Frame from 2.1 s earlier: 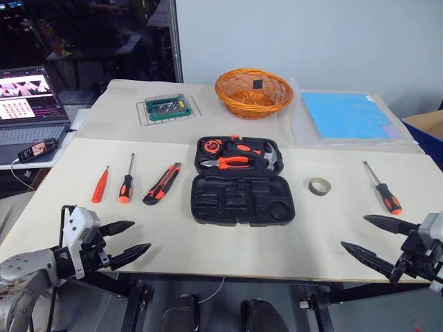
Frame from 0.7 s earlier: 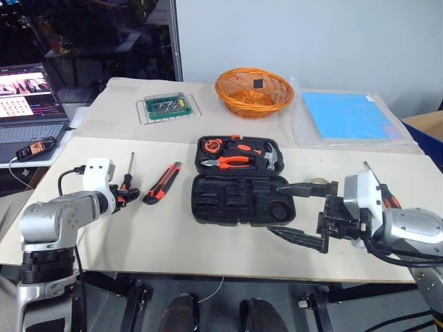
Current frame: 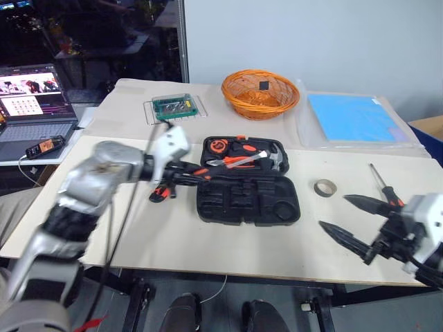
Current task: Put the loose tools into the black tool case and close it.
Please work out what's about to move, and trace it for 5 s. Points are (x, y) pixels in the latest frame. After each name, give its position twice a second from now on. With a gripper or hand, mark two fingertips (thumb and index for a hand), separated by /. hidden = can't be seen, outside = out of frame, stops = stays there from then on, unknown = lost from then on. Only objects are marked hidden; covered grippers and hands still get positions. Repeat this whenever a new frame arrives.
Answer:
black and orange screwdriver: (222, 167) (231, 178) (235, 180) (234, 181) (233, 183) (234, 182) (233, 182) (231, 181) (235, 183) (232, 182) (230, 181)
black and orange screwdriver: (388, 192) (387, 190) (389, 190) (385, 190) (383, 190) (385, 190) (386, 189) (379, 185) (310, 156) (271, 171) (246, 187)
left gripper: (208, 169)/(210, 181) (218, 175)/(218, 183) (230, 170)/(230, 182) (231, 174)/(234, 183) (241, 172)/(249, 186) (253, 168)/(264, 189) (258, 167)/(271, 192) (251, 171)/(265, 196) (233, 168)/(249, 192) (205, 180)/(219, 203) (186, 192)/(199, 215)
right gripper: (343, 196)/(318, 221) (345, 195)/(318, 222) (344, 191)/(316, 219) (346, 187)/(316, 210) (366, 186)/(340, 203) (384, 185)/(361, 198) (392, 183)/(371, 193) (386, 191)/(377, 194) (325, 168)/(318, 176) (292, 174)/(287, 184) (264, 181)/(263, 192)
human hand on the left: outside outside outside outside outside outside (147, 271)/(111, 210) (75, 311)/(36, 255) outside outside outside

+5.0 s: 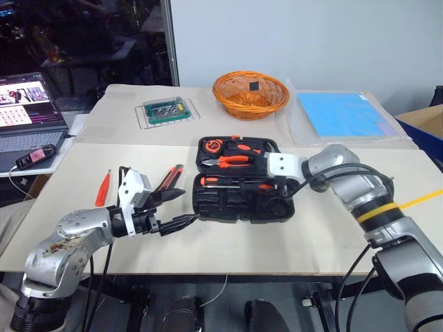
black tool case: (242, 180) (243, 180) (242, 181) (230, 181) (232, 181) (232, 182) (235, 182) (240, 181) (244, 181) stops
black and orange screwdriver: (230, 181) (231, 182) (229, 183) (219, 183) (221, 183) (221, 184) (224, 184) (228, 183) (233, 183) stops
black and orange screwdriver: (246, 187) (252, 185) (251, 187) (240, 187) (244, 190) (242, 192) (245, 192) (250, 192) (255, 192) stops
red tester screwdriver: (103, 190) (103, 190) (102, 191) (91, 196) (95, 194) (93, 195) (109, 186) (129, 174) (150, 163) (206, 178) (227, 192)
orange and black utility knife: (165, 185) (165, 186) (164, 187) (156, 190) (159, 188) (158, 189) (161, 187) (165, 186) (169, 184) stops
roll of tape: (320, 184) (321, 184) (319, 185) (308, 181) (312, 182) (311, 183) hidden hidden hidden hidden (328, 188)
left gripper: (186, 192)/(199, 215) (183, 192)/(197, 216) (181, 194)/(195, 218) (181, 196)/(195, 221) (179, 195)/(195, 219) (178, 196)/(192, 221) (165, 186)/(177, 204) (155, 174)/(164, 186) (145, 163)/(152, 167) (197, 176)/(199, 185) (217, 187)/(215, 196)
right gripper: (264, 181)/(263, 192) (270, 181)/(268, 192) (269, 183)/(267, 193) (256, 180)/(255, 193) (250, 168)/(250, 178) (252, 186)/(248, 192) (253, 184)/(246, 197) (255, 181)/(245, 204) (258, 178)/(244, 211) (286, 188)/(270, 221) (307, 195)/(286, 228)
human hand on the right: outside outside outside outside outside outside outside outside (97, 78)/(104, 71) (82, 51)/(86, 44) (62, 21)/(63, 12)

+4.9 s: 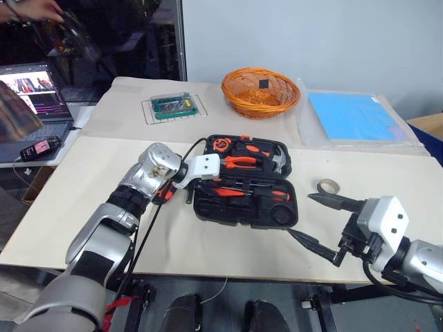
orange and black utility knife: (170, 184) (170, 184) (170, 184) (170, 186) (176, 183) (196, 162) (230, 206) (237, 210) (236, 214) stops
left gripper: (217, 188)/(217, 197) (216, 183)/(206, 190) (230, 176)/(231, 181) (223, 192)/(224, 198) (163, 185)/(178, 192) (190, 165)/(200, 171) (216, 203)/(221, 216) (221, 205)/(224, 218) (232, 178)/(230, 198) (228, 206)/(228, 212) (242, 193)/(244, 203)
right gripper: (307, 196)/(287, 229) (307, 193)/(285, 225) (303, 190)/(282, 223) (302, 190)/(284, 224) (289, 190)/(274, 224) (293, 194)/(276, 229) (320, 202)/(300, 236) (323, 204)/(302, 239) (321, 206)/(300, 241) (320, 199)/(300, 233) (330, 183)/(302, 203)

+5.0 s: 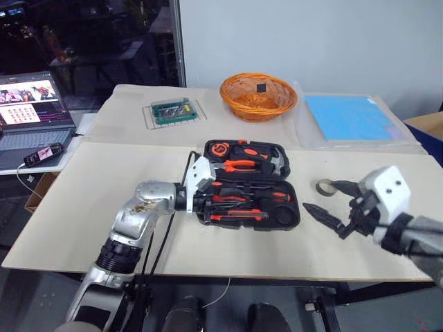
roll of tape: (326, 187) (325, 186) (323, 185) (294, 197) (281, 206) (278, 206) (276, 208) (278, 209) (284, 216) (285, 217) (283, 220)
left gripper: (242, 193)/(244, 203) (246, 179)/(260, 205) (241, 175)/(255, 201) (218, 191)/(227, 222) (208, 196)/(214, 227) (206, 192)/(213, 219) (208, 173)/(213, 195) (214, 192)/(217, 224) (217, 194)/(221, 228) (215, 201)/(221, 232) (204, 159)/(220, 173)
right gripper: (330, 183)/(302, 203) (321, 182)/(309, 195) (318, 182)/(310, 190) (290, 195)/(284, 206) (277, 203)/(273, 219) (272, 201)/(270, 225) (284, 200)/(274, 221) (277, 206)/(267, 219) (285, 210)/(279, 225) (286, 213)/(281, 226) (270, 174)/(268, 183)

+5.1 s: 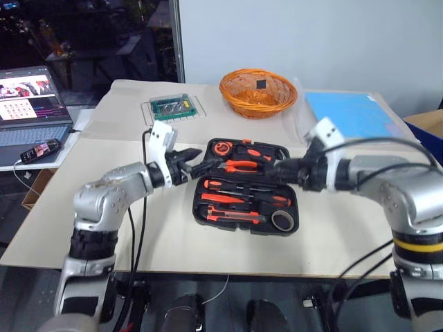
black tool case: (246, 187) (245, 187) (244, 178) (246, 164) (245, 171) (241, 193) (236, 199) (230, 181) (227, 176) (224, 177) (221, 177)
black and orange screwdriver: (235, 187) (232, 188) (231, 182) (231, 174) (228, 180) hidden hidden hidden hidden hidden hidden
black and orange screwdriver: (257, 197) (255, 199) (255, 190) (255, 181) (252, 191) hidden hidden hidden hidden hidden hidden
red tester screwdriver: (224, 199) (222, 201) (222, 195) (223, 186) (218, 193) hidden hidden hidden hidden hidden hidden
orange and black utility knife: (232, 216) (230, 218) (232, 210) (234, 201) (227, 210) hidden hidden hidden hidden hidden hidden
roll of tape: (282, 221) (282, 223) (282, 212) (282, 201) (277, 214) hidden hidden hidden hidden hidden hidden
left gripper: (202, 151)/(220, 161) (206, 150)/(210, 154) (204, 154)/(206, 160) (201, 145)/(202, 151) (197, 149)/(197, 154) (178, 181)/(177, 195) (172, 203)/(171, 227) (200, 194)/(202, 218) (217, 186)/(220, 207) (215, 191)/(217, 214) (212, 192)/(215, 215)
right gripper: (267, 166)/(265, 174) (285, 158)/(284, 163) (285, 153)/(285, 158) (289, 142)/(290, 147) (295, 155)/(297, 160) (304, 201)/(303, 213) (299, 222)/(294, 240) (275, 188)/(269, 202) (271, 183)/(263, 192) (254, 196)/(242, 203) (246, 196)/(234, 202)

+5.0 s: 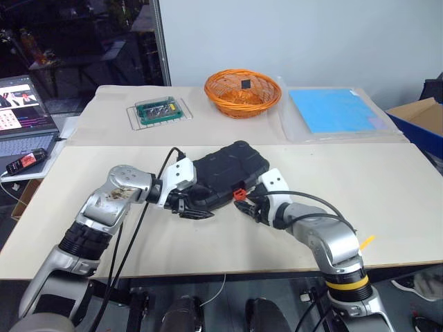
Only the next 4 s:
right gripper: (246, 196)/(234, 202) (244, 198)/(230, 203) (246, 197)/(233, 201) (251, 196)/(237, 204) (254, 194)/(240, 204) (247, 186)/(241, 195) (241, 180)/(242, 186) (236, 184)/(238, 190) (234, 187)/(236, 193)

